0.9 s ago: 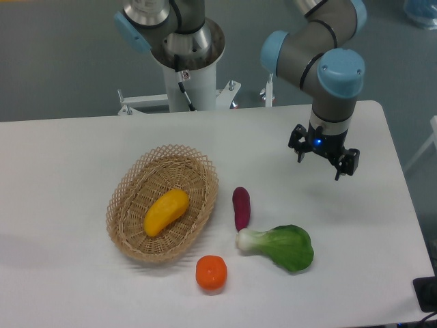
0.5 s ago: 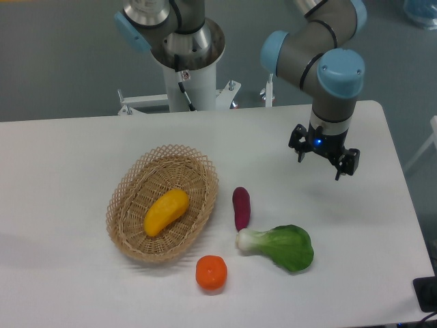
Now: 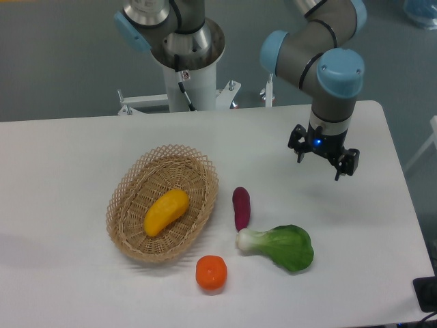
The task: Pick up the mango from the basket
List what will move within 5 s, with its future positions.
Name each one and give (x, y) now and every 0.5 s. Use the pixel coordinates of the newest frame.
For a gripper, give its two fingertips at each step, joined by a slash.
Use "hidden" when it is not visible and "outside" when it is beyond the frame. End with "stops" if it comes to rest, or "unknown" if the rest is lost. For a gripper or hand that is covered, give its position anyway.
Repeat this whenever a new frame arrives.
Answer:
yellow mango: (166, 212) (166, 212) (166, 212) (166, 212) (166, 212) (166, 212) (166, 212) (164, 213) (164, 214) (186, 210) (229, 199)
gripper: (337, 179)/(301, 163) (322, 187)/(287, 171) (292, 199)/(256, 184) (235, 208)/(201, 192) (196, 211)/(164, 195) (186, 212)/(155, 196) (184, 214)/(153, 198) (180, 215)/(154, 200) (174, 212)/(163, 206) (193, 206)/(179, 201) (237, 196)/(222, 192)

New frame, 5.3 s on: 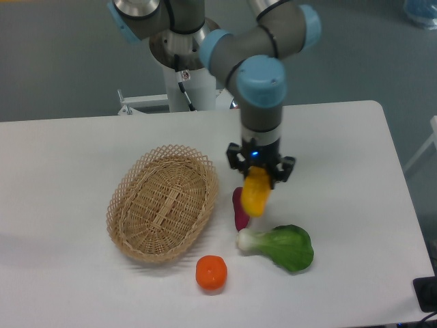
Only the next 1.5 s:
yellow mango: (256, 191) (274, 184) (292, 177) (309, 169)
gripper: (265, 188)/(250, 183) (303, 175)/(288, 171) (321, 169)/(306, 163) (320, 169)/(305, 163)

